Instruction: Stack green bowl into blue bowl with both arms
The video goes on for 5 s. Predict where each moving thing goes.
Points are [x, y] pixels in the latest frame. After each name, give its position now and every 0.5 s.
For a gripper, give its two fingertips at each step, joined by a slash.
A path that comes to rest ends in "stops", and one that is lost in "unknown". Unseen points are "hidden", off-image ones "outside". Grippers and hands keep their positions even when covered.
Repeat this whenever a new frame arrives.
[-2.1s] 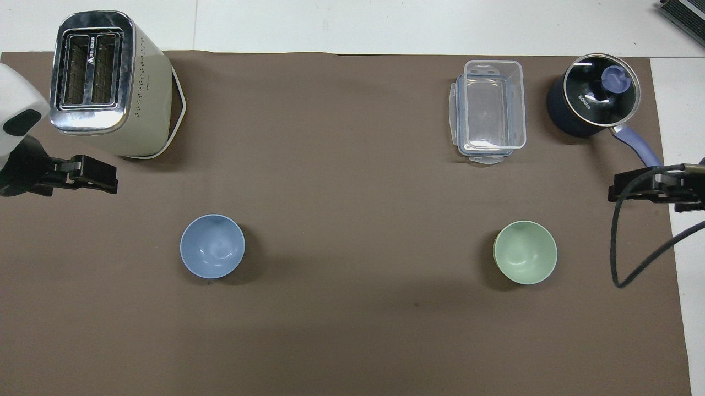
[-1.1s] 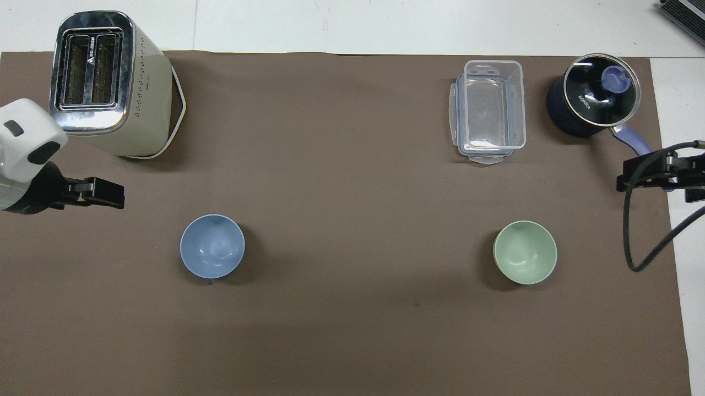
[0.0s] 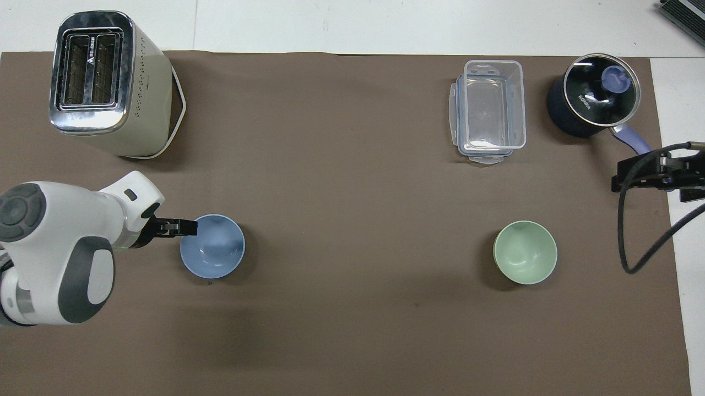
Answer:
blue bowl: [213, 246] [213, 246] [218, 238] [203, 225] [217, 224] [246, 231] [296, 257] [329, 284] stops
robot's left gripper: [194, 231]/[153, 232] [213, 244]/[177, 244] [198, 239]/[195, 239] [178, 226]/[176, 226] [163, 222]/[160, 222] [211, 235]/[208, 235] [279, 261]/[276, 261] [305, 282]/[301, 282] [295, 245]/[260, 249] [200, 200]/[156, 204] [124, 186]/[68, 187]
robot's right gripper: [681, 194]/[616, 185] [680, 194]/[615, 185] [680, 194]/[615, 185] [680, 194]/[615, 185] [680, 194]/[615, 185] [680, 194]/[615, 185] [680, 194]/[615, 185] [680, 194]/[615, 185] [681, 194]/[615, 185] [681, 195]/[616, 186] [663, 211]/[603, 202]

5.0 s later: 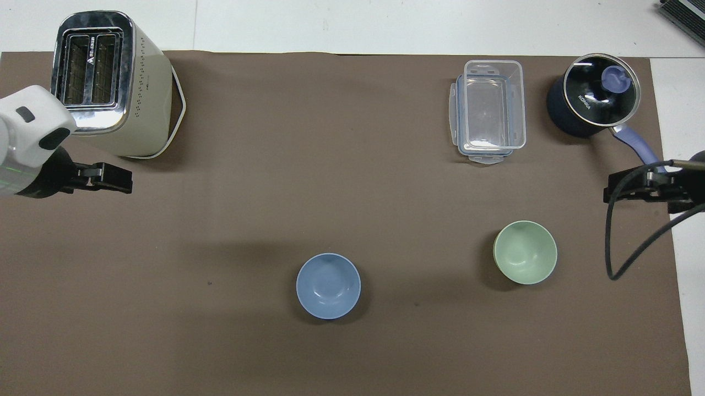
green bowl: [525, 252] [525, 252] [525, 252] [525, 252] [525, 252] [522, 248] [488, 243] [416, 245] [353, 256] [329, 271] [327, 281]
robot's left gripper: [127, 187]/[72, 187] [93, 177]/[30, 178] [85, 178]/[21, 180] stops
robot's right gripper: [667, 208]/[606, 199] [607, 238]/[558, 230] [575, 251]/[534, 246] [567, 250]/[529, 247] [558, 250]/[535, 249] [552, 248]/[550, 248] [522, 239]/[520, 239] [450, 243]/[448, 243] [381, 258]/[379, 258] [363, 273]/[361, 273] [362, 282]/[361, 282]

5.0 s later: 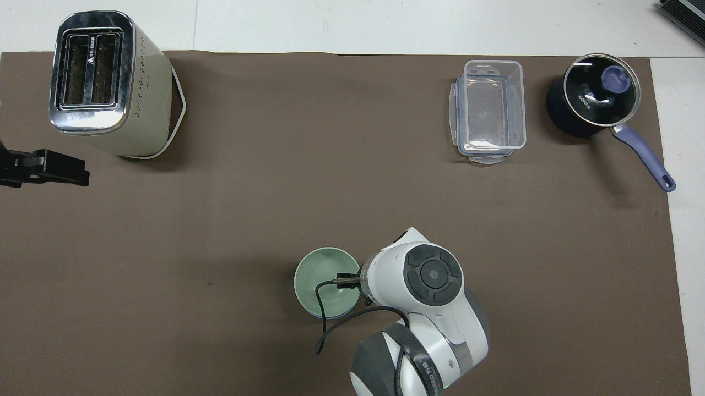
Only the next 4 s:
robot's right gripper: [363, 282]/[361, 282] [374, 278]/[349, 278] [424, 239]/[379, 232] [511, 196]/[464, 187] [610, 179]/[558, 167] [660, 185]/[599, 174] [655, 181]/[594, 169] stops

